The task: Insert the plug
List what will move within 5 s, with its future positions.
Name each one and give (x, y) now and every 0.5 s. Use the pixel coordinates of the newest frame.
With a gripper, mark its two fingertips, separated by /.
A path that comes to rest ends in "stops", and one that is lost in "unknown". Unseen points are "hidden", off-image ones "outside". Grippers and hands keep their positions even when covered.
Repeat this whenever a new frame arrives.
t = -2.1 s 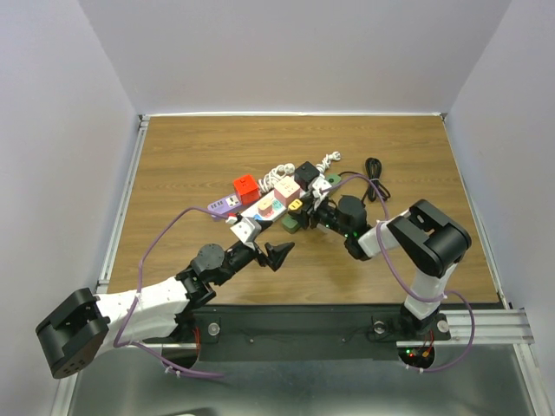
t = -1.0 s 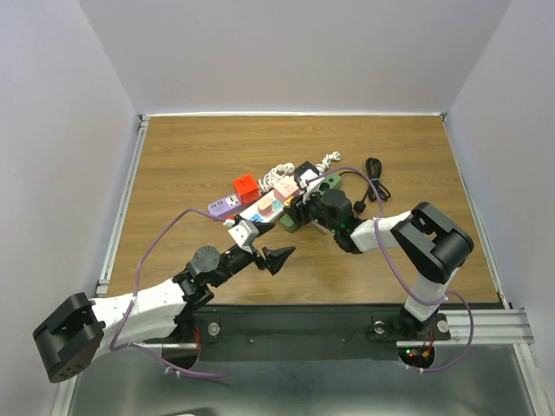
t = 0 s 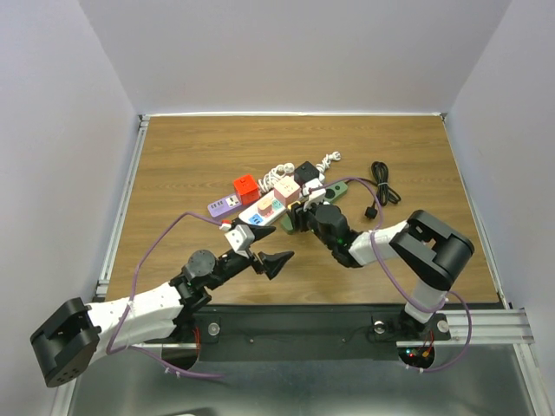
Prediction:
robot's right gripper: (287, 214)/(298, 208) (287, 215)/(298, 209) (288, 217)/(300, 212) (289, 217)/(301, 213) (287, 216)/(299, 213) (287, 217)/(299, 215) (287, 217)/(300, 215) (286, 216)/(300, 214) (287, 217)/(300, 214) (285, 225)/(308, 216) (281, 213)/(306, 204)

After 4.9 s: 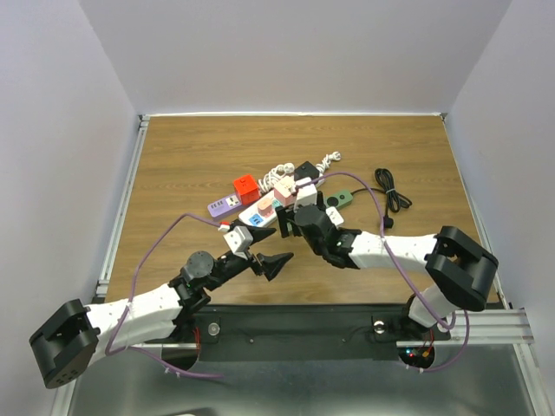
robot's right gripper: (283, 215)/(307, 206) (288, 213)/(311, 204) (289, 213)/(304, 206) (288, 211)/(301, 205) (288, 210)/(301, 204) (288, 210)/(301, 205) (286, 212)/(298, 208) (287, 215)/(299, 211) (287, 218)/(300, 215) (287, 219)/(301, 218) (287, 222)/(301, 222)

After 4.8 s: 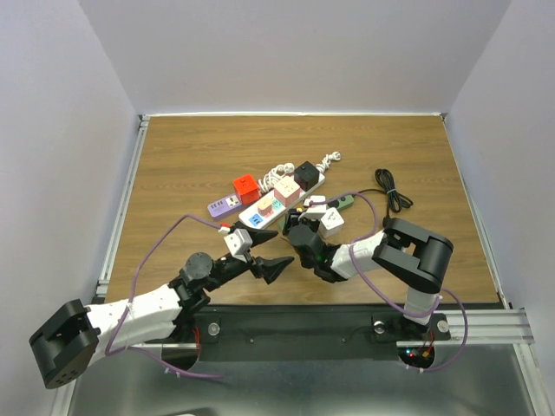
white cube adapter: (330, 223) (330, 223) (330, 224) (330, 224) (330, 224) (330, 224) (330, 224) (331, 223) (330, 214) (322, 201) (314, 203)
robot's left gripper: (276, 231)/(292, 256) (280, 236)/(294, 261) (281, 237)/(294, 264) (271, 225)/(289, 249) (271, 218)/(295, 234) (314, 202)/(336, 221) (326, 202)/(346, 221) (329, 210)/(335, 216) (331, 209)/(332, 210) (305, 173)/(308, 174) (305, 190)/(307, 190)
robot's right gripper: (287, 220)/(301, 219) (285, 231)/(297, 230) (284, 246)/(284, 246) (298, 242)/(320, 235) (341, 203)/(372, 205) (359, 197)/(388, 203) (357, 196)/(385, 202) (356, 197)/(385, 202) (358, 197)/(386, 201) (334, 210)/(358, 198) (312, 227)/(334, 206)

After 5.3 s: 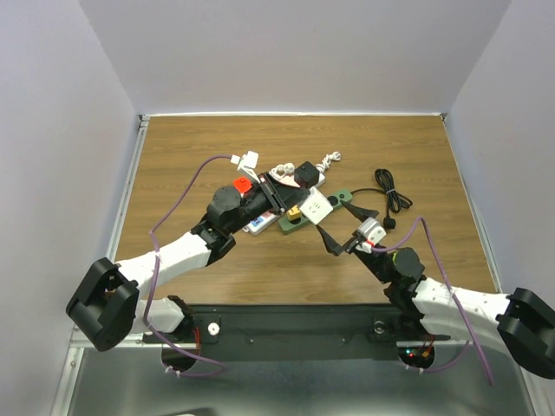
white cube adapter: (315, 205) (317, 210) (317, 217) (316, 217) (317, 217) (320, 218) (319, 220) (312, 231) (300, 250) stops
robot's left gripper: (305, 190)/(307, 190) (310, 193)/(312, 193) (309, 201)/(311, 200) (307, 201)/(308, 200) (306, 199)/(308, 198) (306, 203)/(310, 203) (276, 191)/(292, 208) (278, 231)/(286, 262) (291, 246)/(295, 282) (301, 237)/(307, 272) (308, 236)/(314, 270)
robot's right gripper: (316, 222)/(340, 201) (308, 227)/(330, 204) (301, 221)/(319, 201) (300, 220)/(321, 199) (306, 219)/(325, 200) (306, 228)/(323, 209) (308, 227)/(325, 213) (301, 246)/(314, 235) (290, 265)/(300, 255) (292, 267)/(302, 259) (296, 267)/(308, 259)

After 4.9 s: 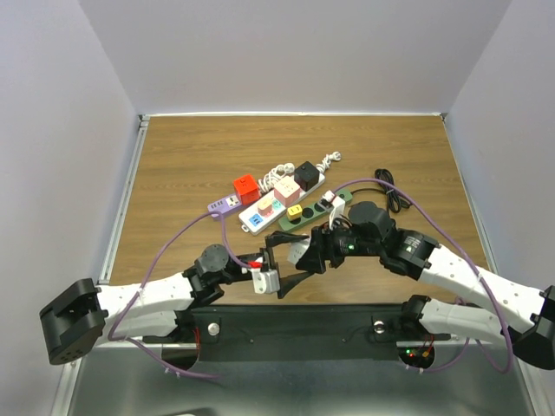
white cube adapter: (301, 252) (305, 252) (309, 252) (305, 245) (305, 245) (305, 248) (305, 252) (307, 255) (313, 261) (316, 267) (311, 264)
robot's left gripper: (307, 236)/(313, 271) (311, 233)/(319, 266) (316, 235)/(325, 266) (303, 231)/(316, 264) (298, 232)/(312, 264) (296, 230)/(311, 262) (298, 233)/(312, 265) (301, 237)/(311, 264) (307, 243)/(316, 270) (309, 249)/(317, 276) (311, 263)/(311, 287)
robot's right gripper: (295, 267)/(307, 258) (298, 266)/(312, 258) (304, 266)/(318, 258) (300, 260)/(313, 251) (300, 260)/(313, 251) (300, 263)/(314, 255) (300, 268)/(313, 260) (301, 270)/(314, 261) (307, 270)/(321, 261) (315, 249)/(336, 230) (313, 258)/(329, 233)

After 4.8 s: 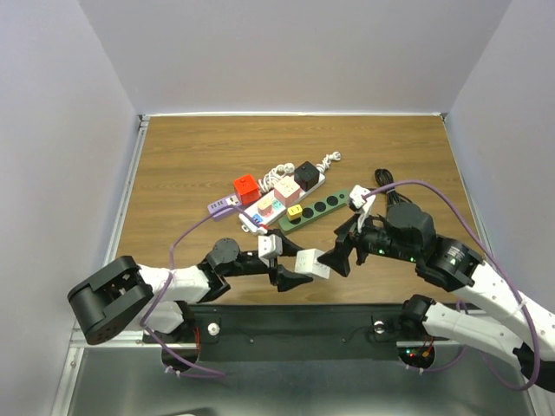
white cube adapter: (312, 264) (309, 263) (305, 262) (303, 262) (308, 255) (313, 239) (320, 212) (325, 195) (323, 197) (324, 201) (324, 202)
robot's left gripper: (309, 253)/(312, 278) (304, 269)/(304, 285) (305, 262)/(305, 277) (305, 257)/(304, 275) (303, 256)/(303, 275) (283, 218)/(294, 245) (271, 216)/(285, 240) stops
robot's right gripper: (317, 258)/(333, 233) (309, 264)/(321, 238) (305, 269)/(319, 245) (300, 270)/(311, 248) (301, 269)/(308, 253) (312, 241)/(329, 231) (310, 202)/(329, 194) (321, 196)/(338, 189) (315, 199)/(331, 192) stops

